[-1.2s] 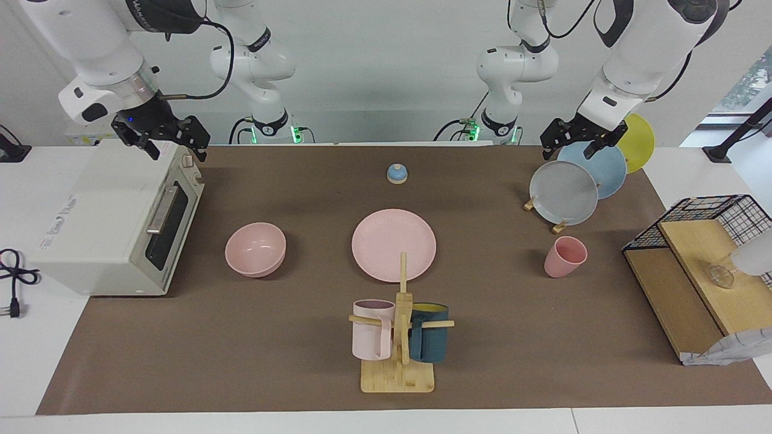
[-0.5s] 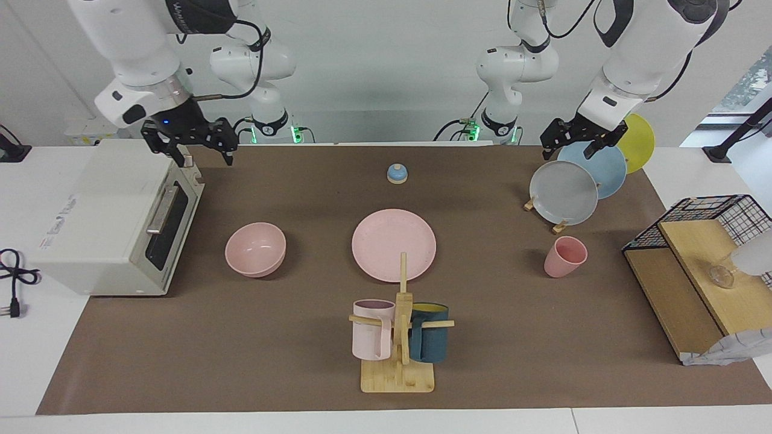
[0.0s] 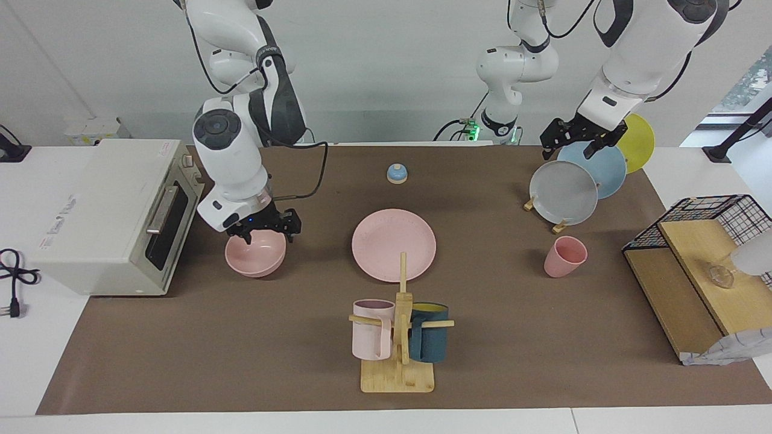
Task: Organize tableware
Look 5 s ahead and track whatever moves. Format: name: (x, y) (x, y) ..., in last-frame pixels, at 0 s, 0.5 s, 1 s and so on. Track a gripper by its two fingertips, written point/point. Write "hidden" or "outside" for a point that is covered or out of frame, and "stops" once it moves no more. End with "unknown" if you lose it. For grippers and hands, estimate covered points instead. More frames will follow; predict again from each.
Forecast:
pink bowl: (256, 250) (256, 250) (256, 250) (269, 243) (328, 234) (384, 234) (393, 230) (396, 232) stops
pink cup: (564, 257) (564, 257) (564, 257) (564, 257) (564, 257) (564, 257) (564, 257) (564, 257) (566, 257) (564, 247) (535, 225)
robot's left gripper: (548, 158)/(586, 156) (548, 158)/(586, 156) (548, 157)/(586, 156) (549, 156)/(587, 154) (558, 159)/(596, 157) (565, 198)/(600, 195) (544, 253)/(576, 249) (541, 259)/(571, 253) (545, 261)/(561, 258) (557, 258)/(559, 258) (498, 215)/(500, 215)
robot's right gripper: (250, 240)/(289, 239) (260, 248)/(294, 247) (281, 247)/(294, 246) (289, 244)/(291, 244) (359, 224)/(360, 224) (410, 239)/(412, 239) (421, 231)/(423, 231) (422, 235)/(423, 235) (380, 234)/(407, 236) (273, 215)/(313, 219) (189, 169)/(234, 170)

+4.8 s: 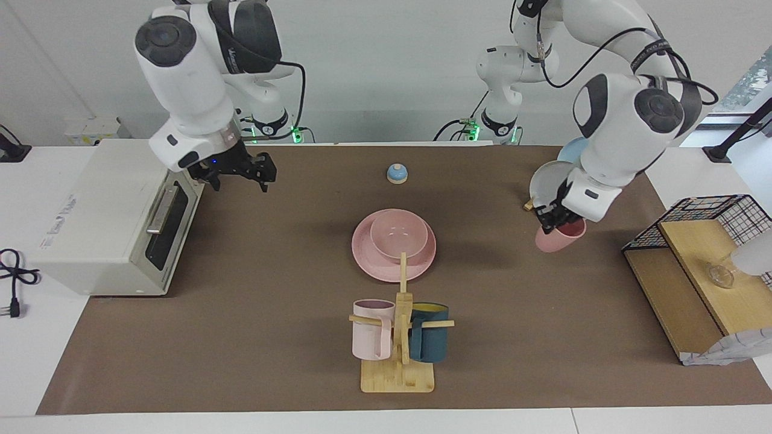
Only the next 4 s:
pink cup: (560, 233) (497, 216) (411, 226) (408, 233) (406, 234) stops
robot's left gripper: (546, 232)/(548, 232) (419, 209)/(421, 209) (395, 230)/(397, 229) (392, 241)/(393, 241) (388, 245)/(390, 244) (385, 239)/(412, 228) (494, 197)/(529, 185) (568, 163)/(607, 158) (558, 155)/(596, 151)
robot's right gripper: (217, 186)/(261, 187) (179, 163)/(223, 164) (177, 163)/(220, 164) (170, 161)/(213, 163) stops

